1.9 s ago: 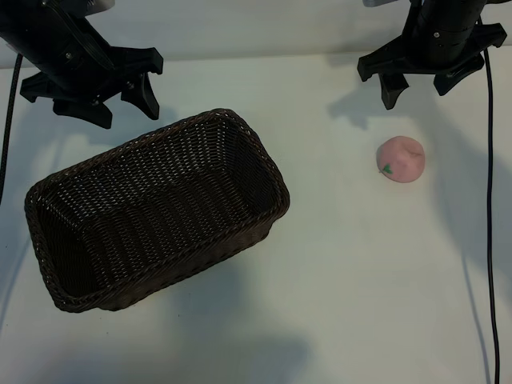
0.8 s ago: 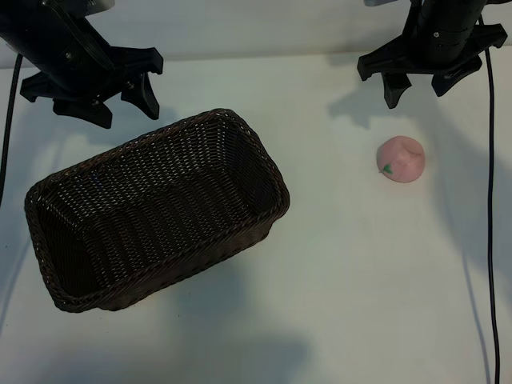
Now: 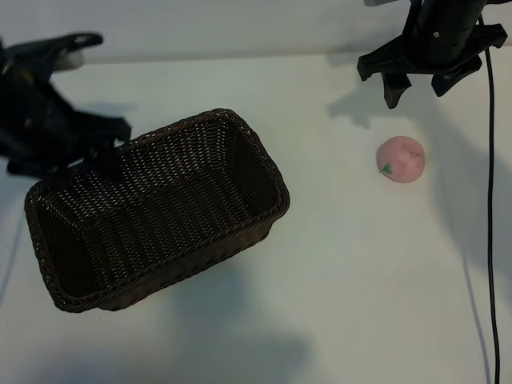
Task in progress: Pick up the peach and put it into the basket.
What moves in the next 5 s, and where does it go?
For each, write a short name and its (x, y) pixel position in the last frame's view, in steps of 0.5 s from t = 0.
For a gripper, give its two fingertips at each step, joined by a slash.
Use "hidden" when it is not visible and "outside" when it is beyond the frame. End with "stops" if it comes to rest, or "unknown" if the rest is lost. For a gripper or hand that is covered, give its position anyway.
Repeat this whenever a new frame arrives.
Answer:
dark brown wicker basket: (156, 211) (156, 211) (156, 211) (156, 211) (158, 211) (166, 204) (178, 177) (189, 151) (204, 133) (235, 130) (252, 145)
robot's left gripper: (75, 178)/(118, 175) outside/(49, 211) (19, 249)/(66, 235) (45, 268)/(88, 255) (59, 273)/(87, 264) (69, 269)/(87, 263) (93, 252)/(101, 249) (92, 204)/(99, 202) (105, 146)/(112, 144) (142, 140)/(148, 139) (168, 159)/(174, 158)

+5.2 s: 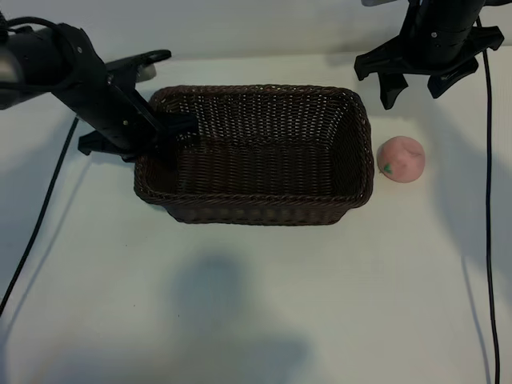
pink peach: (401, 159) (401, 159) (401, 159) (401, 159) (401, 159) (401, 159) (401, 159) (402, 158) (407, 151) (419, 120) (434, 71)
robot's left gripper: (170, 165)/(176, 164) (171, 168)/(180, 166) (148, 156)/(189, 148) (90, 109)/(135, 103) (88, 102)/(130, 97) (89, 100)/(130, 95) (89, 95)/(131, 90) (90, 94)/(131, 88) (90, 94)/(131, 88) (90, 94)/(131, 88) (88, 105)/(128, 100)
robot's right gripper: (389, 103)/(429, 94) (389, 104)/(429, 94) (389, 104)/(429, 94) (389, 103)/(430, 95) (398, 100)/(440, 92) (415, 120)/(455, 119) (403, 144)/(440, 144) (401, 156)/(428, 156) (409, 157)/(412, 157) (425, 110)/(427, 110) (444, 59)/(446, 59)

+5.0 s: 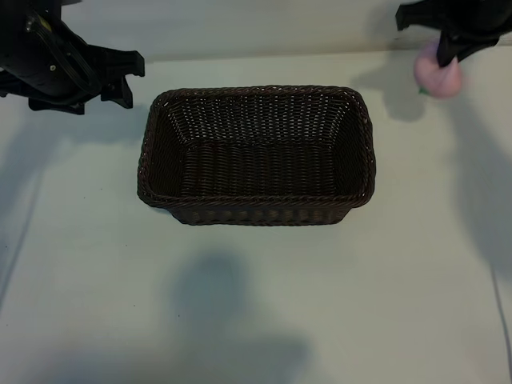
pink peach: (438, 71) (386, 75) (318, 103) (292, 149) (279, 172) (287, 176) stops
robot's left gripper: (88, 104)/(128, 99) (86, 124)/(124, 119) (87, 130)/(125, 125) stops
robot's right gripper: (443, 63)/(445, 63) (388, 62)/(391, 62) (320, 89)/(323, 88) (283, 145)/(286, 144) (272, 167)/(279, 164) (256, 146)/(290, 130) (292, 117)/(327, 105) (320, 86)/(357, 76) stops

